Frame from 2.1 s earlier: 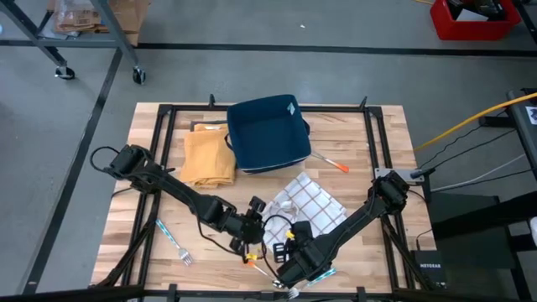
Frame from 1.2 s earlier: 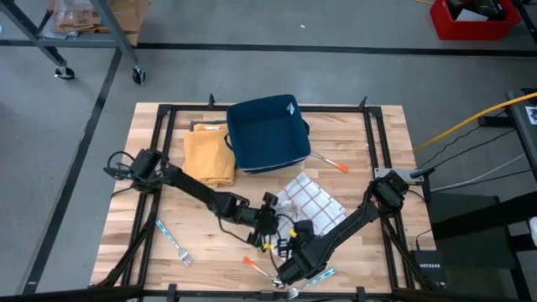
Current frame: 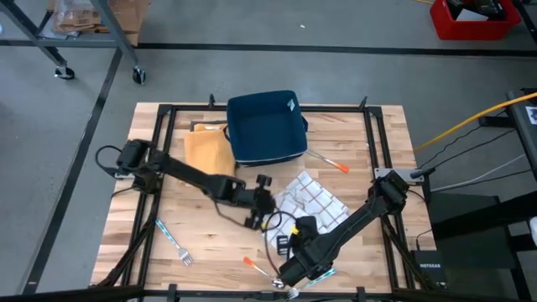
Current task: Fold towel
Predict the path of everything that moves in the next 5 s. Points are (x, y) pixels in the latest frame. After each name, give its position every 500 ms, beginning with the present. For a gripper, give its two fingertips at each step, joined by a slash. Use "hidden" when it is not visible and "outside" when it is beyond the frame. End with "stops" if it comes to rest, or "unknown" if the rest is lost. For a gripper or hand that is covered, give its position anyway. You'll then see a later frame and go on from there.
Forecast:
white checked towel: (303, 213) (303, 213) (304, 213) (303, 214) (297, 220) (279, 238) (282, 236) (287, 236) (291, 236) (296, 235) (296, 235)
robot's left gripper: (275, 201)/(274, 207) (261, 229)/(257, 234) (265, 231)/(261, 235) (266, 229)/(262, 233) (254, 233)/(254, 233) (231, 252)/(231, 252) (248, 240)/(248, 240) (264, 223)/(264, 223) (270, 213)/(270, 213) (271, 207)/(269, 212) (265, 204)/(263, 208)
robot's right gripper: (300, 236)/(306, 236) (294, 255)/(299, 255) (296, 261)/(302, 260) (297, 263)/(301, 262) (293, 268)/(293, 268) (276, 291)/(276, 291) (298, 274)/(298, 274) (306, 260)/(307, 260) (316, 246)/(316, 245) (320, 245)/(325, 244) (316, 241)/(323, 240)

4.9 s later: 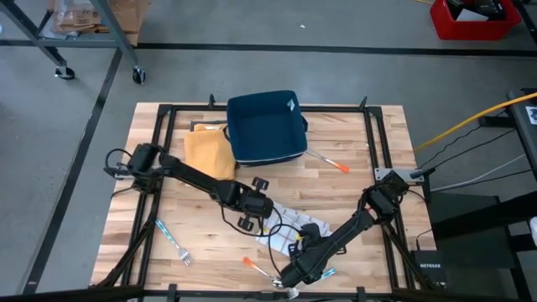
dark blue fabric basket: (266, 128) (266, 128) (266, 128) (266, 128) (266, 128) (266, 128) (266, 128) (266, 128) (266, 128) (280, 128) (291, 128)
robot's left gripper: (265, 203)/(263, 207) (261, 213)/(259, 216) (247, 227)/(245, 229) (243, 228)/(242, 230) (240, 221)/(240, 224) (253, 179)/(253, 182) (237, 154)/(237, 157) stops
robot's right gripper: (317, 243)/(324, 242) (315, 238)/(319, 237) (315, 225)/(315, 225) (326, 207)/(327, 207) (323, 208)/(325, 207) (312, 195)/(316, 194) (294, 144)/(301, 141) (279, 105)/(286, 106) (282, 115)/(289, 115) (296, 114)/(303, 114) (322, 122)/(329, 121)

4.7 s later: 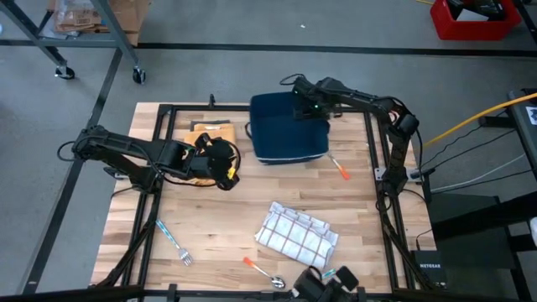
white checked towel: (296, 235) (296, 235) (296, 235) (296, 235) (296, 235) (284, 226) (264, 208) stops
dark blue fabric basket: (289, 128) (292, 128) (296, 128) stops
robot's left gripper: (234, 154)/(236, 156) (237, 154)/(238, 156) (237, 158)/(239, 160) (249, 195)/(250, 197) (272, 230)/(273, 232) (253, 216)/(254, 218) (234, 190)/(234, 190) (240, 211)/(240, 211) (231, 226)/(232, 226) (235, 228)/(242, 230) (235, 219)/(242, 219)
robot's right gripper: (311, 119)/(318, 118) (320, 119)/(327, 119) (306, 110)/(313, 110) (299, 150)/(306, 148) (300, 158)/(305, 153) (300, 159)/(305, 154) (298, 161)/(304, 157) (285, 170)/(290, 167) (283, 171)/(288, 168) (292, 178)/(298, 176) (287, 187)/(292, 184)

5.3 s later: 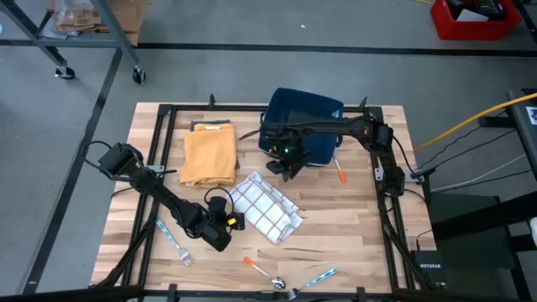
dark blue fabric basket: (301, 128) (301, 130) (301, 130) (301, 130) (300, 128) (299, 129) (296, 132) (299, 130) (320, 128) (334, 127) (334, 127)
orange-handled utensil: (337, 164) (337, 164) (337, 164) (337, 164) (336, 164) (336, 164) (336, 164) (336, 164) (346, 169) (356, 175) (359, 177)
robot's right gripper: (286, 183)/(292, 181) (282, 180)/(287, 177) (281, 187)/(286, 183) (272, 186)/(278, 182) (271, 189)/(277, 185) (278, 190)/(284, 186) (256, 179)/(261, 175) (236, 144)/(242, 140) (264, 132)/(269, 129) (278, 135)/(284, 132) (269, 147)/(275, 144)

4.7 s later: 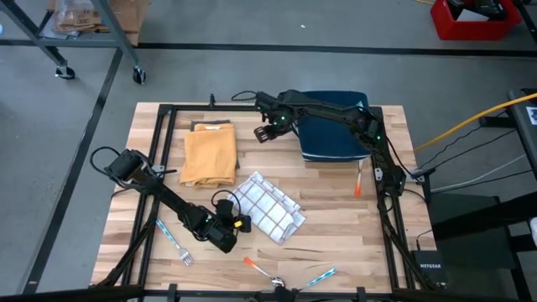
robot's left gripper: (244, 221)/(251, 221) (244, 221)/(251, 222) (245, 222)/(251, 222) (247, 218)/(253, 218) (247, 217)/(253, 218) (247, 217)/(253, 217) (247, 217)/(253, 218) (247, 217)/(253, 218) (247, 217)/(253, 218) (246, 217)/(253, 217) (248, 211)/(255, 211)
robot's right gripper: (272, 138)/(278, 135) (284, 164)/(289, 161) (289, 195)/(293, 190) (274, 194)/(278, 189) (273, 197)/(278, 193) (272, 193)/(276, 188) (272, 194)/(281, 186) (276, 193)/(285, 187) (270, 198)/(277, 190) (268, 193)/(275, 186) (269, 200)/(276, 193)

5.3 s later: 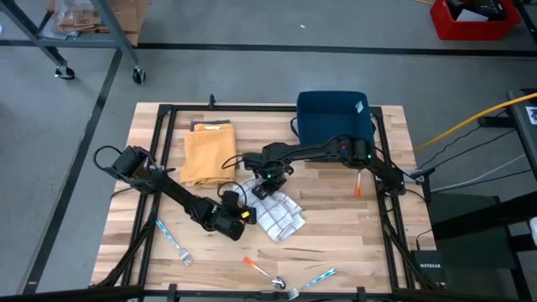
white checked towel: (268, 207) (268, 210) (252, 196) (236, 182) (219, 168) (212, 157) (211, 151) stops
robot's left gripper: (250, 208)/(255, 208) (256, 206)/(256, 206) (254, 200)/(254, 200) (235, 182)/(235, 182) (214, 162)/(214, 162) (203, 147)/(204, 147) (201, 142)/(201, 142) (196, 138)/(203, 140) (192, 137)/(201, 139) (194, 146)/(203, 148) (205, 161)/(213, 163)
robot's right gripper: (271, 201)/(275, 198) (271, 203)/(272, 203) (259, 198)/(259, 198) (237, 189)/(237, 188) (214, 164)/(215, 164) (206, 149)/(207, 149) (207, 144)/(208, 144) (208, 139)/(212, 139) (214, 132)/(221, 132) (215, 137)/(221, 137) (211, 133)/(217, 132)

